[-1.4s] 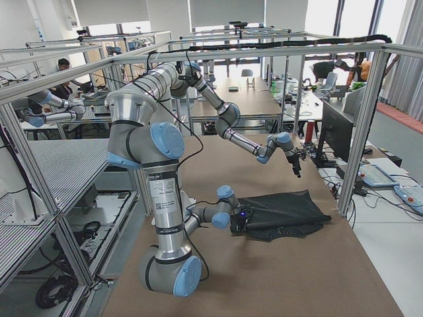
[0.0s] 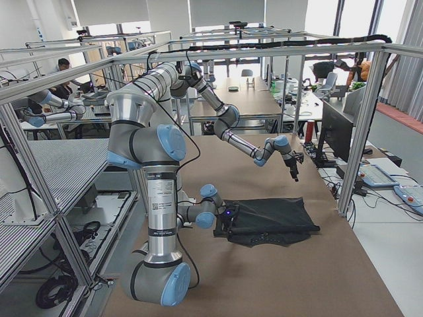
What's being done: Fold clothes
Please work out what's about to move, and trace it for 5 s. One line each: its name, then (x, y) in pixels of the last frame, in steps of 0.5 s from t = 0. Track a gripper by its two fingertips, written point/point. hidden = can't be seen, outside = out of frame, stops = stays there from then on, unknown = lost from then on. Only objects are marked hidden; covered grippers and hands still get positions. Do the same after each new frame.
left gripper: (227, 236)/(230, 234) (235, 226)/(238, 225) (242, 227)/(245, 225) (249, 229)/(251, 227) (256, 232)/(258, 230) (258, 234)/(260, 232) (258, 236)/(260, 234) (252, 234)/(254, 232) (241, 230)/(244, 228) (231, 226)/(233, 224) (227, 227)/(230, 225)

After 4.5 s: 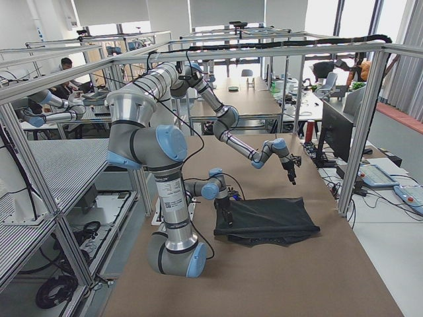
left gripper: (230, 226)/(233, 224) (227, 227)/(230, 225) (224, 228)/(227, 226) (222, 230)/(224, 228) (220, 229)/(222, 227) (219, 228)/(221, 227) (223, 229)/(226, 228) (228, 231)/(230, 230) (233, 233)/(236, 231) (240, 236)/(243, 234) (247, 239)/(249, 237)

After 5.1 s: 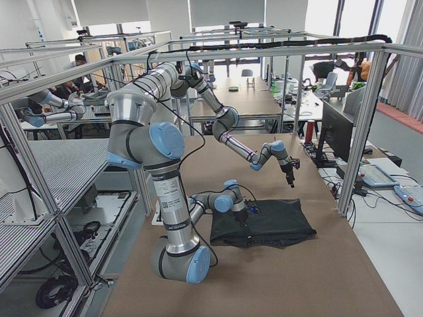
black garment: (261, 223) (261, 223) (261, 223) (261, 223) (261, 223) (261, 223) (261, 223) (261, 223) (261, 223) (264, 219) (268, 213)
left gripper: (249, 240)/(251, 238) (255, 248)/(258, 247) (259, 249)/(262, 248) (271, 245)/(274, 244) (283, 241)/(286, 240) (286, 238)/(289, 237) stops
right gripper: (291, 188)/(294, 187) (291, 188)/(294, 187) (291, 189)/(293, 188) (290, 189)/(293, 188) (290, 189)/(292, 188) (286, 190)/(288, 188) (282, 191)/(284, 189) (276, 195)/(279, 193) (269, 199)/(272, 198) (272, 196)/(275, 195) (276, 191)/(279, 191)

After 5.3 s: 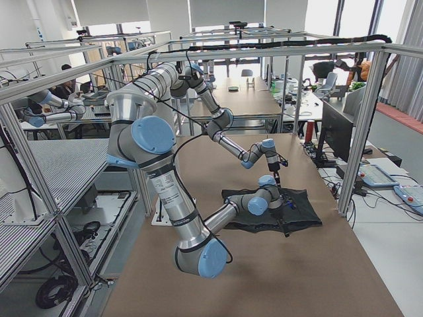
left gripper: (286, 237)/(290, 236) (283, 231)/(286, 230) (280, 227)/(283, 226) (274, 222)/(278, 221) (265, 216)/(271, 215) (260, 212)/(267, 212) (259, 213)/(266, 212) (259, 214)/(265, 213) (253, 218)/(259, 218) (237, 230)/(244, 230) (235, 231)/(242, 230)
right gripper: (278, 189)/(281, 188) (260, 179)/(263, 178) (245, 178)/(249, 178) (235, 184)/(240, 184) (227, 189)/(233, 188) (222, 192)/(228, 191) (222, 192)/(227, 191) stops

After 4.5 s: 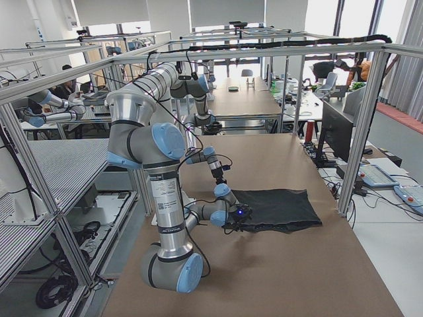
black garment: (270, 211) (270, 211) (270, 211) (270, 211) (270, 210) (269, 210) (266, 210) (254, 212) (241, 214) (246, 215) (252, 215)
left gripper: (236, 231)/(243, 231) (235, 231)/(242, 230) (234, 231)/(241, 229) (233, 231)/(241, 229) (234, 228)/(239, 226) (234, 225)/(238, 223) (230, 222)/(233, 220) (215, 218)/(218, 217) (201, 215)/(203, 214) (218, 215)/(220, 214) (239, 215)/(241, 214)
right gripper: (222, 192)/(225, 191) (222, 192)/(225, 191) (222, 192)/(225, 191) (222, 192)/(225, 191) (222, 190)/(224, 189) (222, 188)/(224, 188) (220, 185)/(222, 184) (214, 178)/(216, 178) (209, 171)/(211, 171) (225, 169)/(227, 169) (244, 168)/(246, 167)

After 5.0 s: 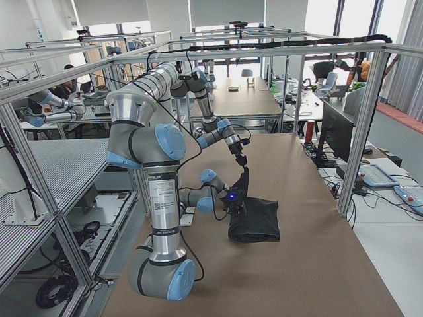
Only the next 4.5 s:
black garment: (252, 215) (256, 215) (260, 215) (262, 215) (264, 216) (264, 216) (264, 216) (264, 216) stops
left gripper: (240, 215)/(242, 214) (246, 221)/(249, 220) (253, 228)/(255, 226) (256, 226)/(261, 226) (255, 223)/(263, 225) (252, 221)/(259, 222) (248, 218)/(254, 219) (257, 219)/(264, 220) (279, 223)/(285, 225) (300, 227)/(306, 229)
right gripper: (245, 168)/(247, 167) (262, 175)/(264, 174) (279, 182)/(281, 181) (288, 188)/(291, 188) (292, 190)/(297, 191) (292, 186)/(298, 187) (292, 181)/(299, 183) (290, 179)/(299, 180) (288, 178)/(296, 179) (285, 177)/(293, 178)

